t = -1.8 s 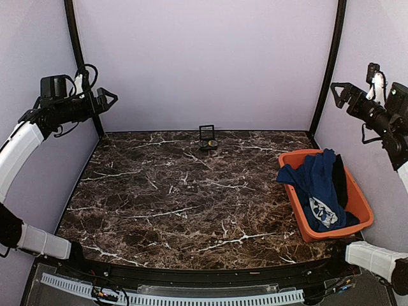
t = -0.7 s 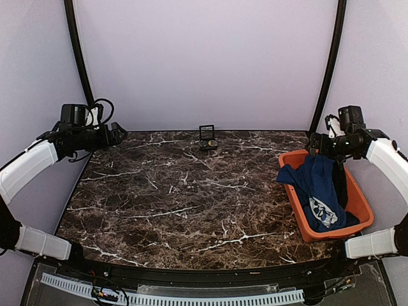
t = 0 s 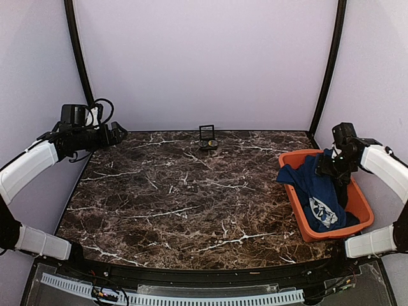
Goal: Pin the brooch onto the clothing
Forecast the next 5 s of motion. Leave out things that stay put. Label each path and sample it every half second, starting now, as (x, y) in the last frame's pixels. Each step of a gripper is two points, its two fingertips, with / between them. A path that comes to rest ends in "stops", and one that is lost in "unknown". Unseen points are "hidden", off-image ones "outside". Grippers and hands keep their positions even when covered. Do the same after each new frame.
blue printed T-shirt: (318, 191) (319, 187) (321, 182) (310, 154) (299, 129) (301, 130) (300, 132) (298, 134) (284, 155) (259, 194) (245, 212)
robot's left gripper: (108, 140)/(127, 133) (109, 140)/(128, 133) (112, 140)/(130, 133) (121, 137)/(136, 131) (164, 111)/(174, 109) (247, 121)/(255, 129) (274, 122)/(279, 132) (279, 134)/(284, 140) (266, 149)/(266, 150) (186, 169)/(186, 169) (171, 188)/(172, 189)
robot's right gripper: (317, 172)/(337, 178) (327, 170)/(327, 170) (326, 122)/(326, 122) (299, 72)/(299, 72) (308, 44)/(308, 44) (309, 45)/(309, 45) (308, 48)/(309, 48) (306, 51)/(306, 51) (297, 87)/(297, 87) (258, 149)/(264, 143) (246, 168)/(261, 152)

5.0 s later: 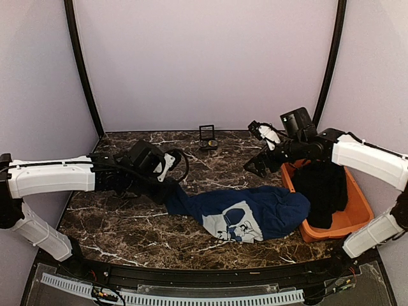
blue printed T-shirt: (244, 212) (229, 214) (221, 215) (221, 215) (221, 215) (212, 205) (192, 174) (190, 159) (197, 182) (201, 202) (200, 206)
robot's left gripper: (170, 189)/(171, 190) (144, 190)/(145, 190) (139, 189)/(142, 190) (140, 190)/(143, 191) (142, 190)/(143, 190) (138, 174)/(139, 174) (119, 134)/(120, 135) (97, 110)/(98, 110) (94, 124)/(95, 124) (123, 159)/(124, 159) (125, 166)/(126, 166)
robot's right gripper: (245, 168)/(260, 153) (241, 179)/(250, 171) (236, 200)/(242, 194) (231, 206)/(238, 198) (233, 204)/(235, 201) (233, 179)/(234, 179) (256, 128)/(256, 128) (284, 112)/(284, 112) (293, 114)/(293, 114) (263, 151)/(263, 150) (252, 163)/(253, 162)

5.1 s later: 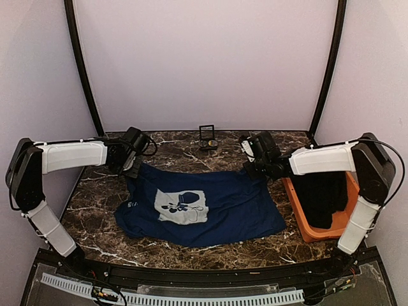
blue printed T-shirt: (200, 206) (188, 195) stops
robot's left gripper: (124, 167)/(125, 167) (117, 151)/(118, 151) (107, 152)/(130, 157) (122, 163)/(145, 170) (122, 178)/(144, 187) (128, 161)/(148, 172) (129, 170)/(144, 181) (135, 166)/(149, 177) (136, 174)/(147, 183) (141, 180)/(142, 181) (136, 158)/(137, 158)
robot's right gripper: (252, 162)/(253, 162) (248, 152)/(249, 151) (241, 158)/(256, 150) (233, 176)/(246, 165) (237, 195)/(249, 182) (223, 182)/(232, 170) (223, 180)/(230, 168) (228, 184)/(233, 174) (229, 181)/(230, 178) (230, 179)/(230, 179) (234, 160)/(234, 160)

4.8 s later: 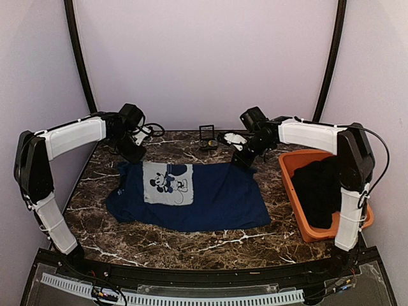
robot's left gripper: (137, 159)/(137, 159) (134, 175)/(134, 175) (133, 178)/(137, 180) (120, 161)/(141, 172) (124, 164)/(145, 174) (127, 163)/(149, 172) stops
robot's right gripper: (233, 163)/(233, 163) (241, 170)/(241, 170) (238, 184)/(240, 181) (226, 159)/(236, 147) (217, 132)/(231, 128) (212, 132)/(226, 130) (209, 133)/(223, 132) (212, 139)/(224, 138) (213, 141)/(225, 141) (217, 149)/(223, 148) (213, 142)/(213, 142)

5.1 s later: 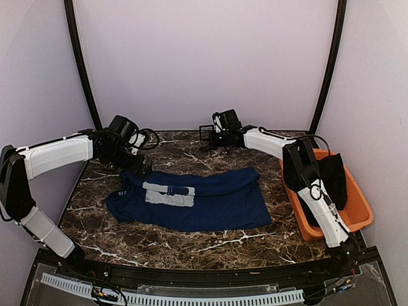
round brooch: hidden (210, 141) (211, 141) (211, 142) (211, 142) (211, 142) (212, 143) (216, 148) (218, 152) stops
small black display box: (208, 138) (208, 138) (208, 138) (208, 138) (208, 138) (208, 138) (209, 139) (214, 144) (217, 149) stops
robot's right gripper: (211, 140)/(211, 140) (210, 142)/(211, 142) (215, 142)/(219, 143) (214, 137)/(218, 138) (213, 139)/(214, 139) (214, 143)/(215, 143) (215, 145)/(216, 146) (220, 153)/(220, 153) (220, 151)/(223, 151) (215, 136)/(228, 138) (215, 151)/(228, 152)

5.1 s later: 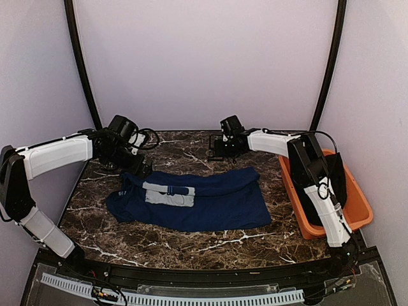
round brooch: (219, 152) hidden hidden (219, 152) (220, 152) hidden hidden (211, 177) (199, 185) (189, 190) (184, 190)
robot's left gripper: (130, 163)/(151, 172) (130, 163)/(151, 172) (130, 163)/(151, 172) (130, 163)/(152, 172) (131, 163)/(152, 172) (131, 163)/(152, 172) (131, 163)/(152, 172) (135, 160)/(155, 162) (155, 157)/(171, 152) (171, 167)/(181, 162) (180, 180)/(185, 177)
robot's right gripper: (215, 151)/(227, 152) (216, 150)/(228, 152) (217, 151)/(227, 152) (219, 151)/(226, 152) (221, 150)/(225, 150) (221, 147)/(222, 147) (215, 138)/(215, 138) (212, 170)/(213, 169) (196, 190)/(196, 190) (188, 193)/(188, 193) (181, 193)/(181, 193)

